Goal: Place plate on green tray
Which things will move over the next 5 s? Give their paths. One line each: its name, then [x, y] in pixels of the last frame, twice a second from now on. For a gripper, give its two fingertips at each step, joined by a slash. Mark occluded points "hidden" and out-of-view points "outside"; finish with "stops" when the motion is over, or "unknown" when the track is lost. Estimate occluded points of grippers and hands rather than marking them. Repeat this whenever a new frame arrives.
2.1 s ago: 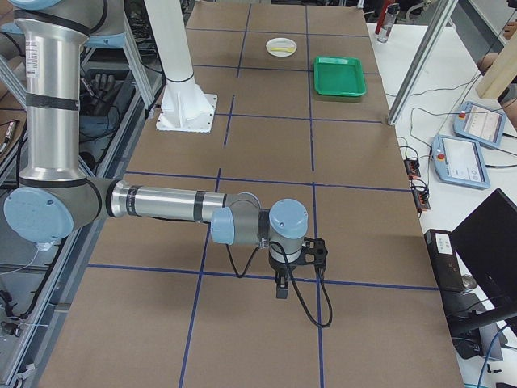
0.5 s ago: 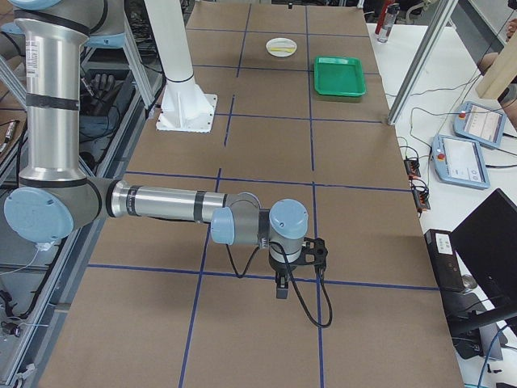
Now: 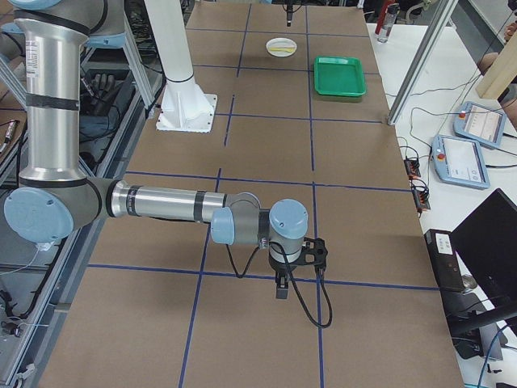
white plate with yellow utensils: [281, 47] [281, 47] [281, 47] [281, 47] [280, 45] [278, 42] [275, 38] [278, 34] [296, 36] [329, 53] [335, 63]
right gripper: [288, 26]/[289, 21] [284, 40]/[285, 35] [283, 42]/[284, 38] [282, 42]/[283, 40] [281, 41]/[282, 39] [278, 37]/[279, 35] [275, 32]/[276, 31] [278, 28]/[278, 26] [293, 30]/[294, 28] [321, 45]/[321, 43] [325, 57]/[326, 55]

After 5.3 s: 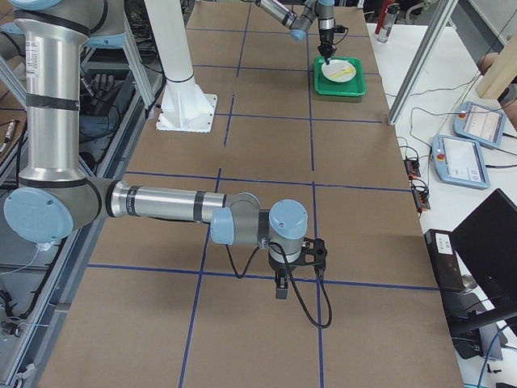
right gripper: [327, 65]/[328, 63] [324, 63]/[330, 63] [321, 61]/[331, 61] [319, 43]/[324, 42] [317, 26]/[316, 23] outside outside outside outside outside outside

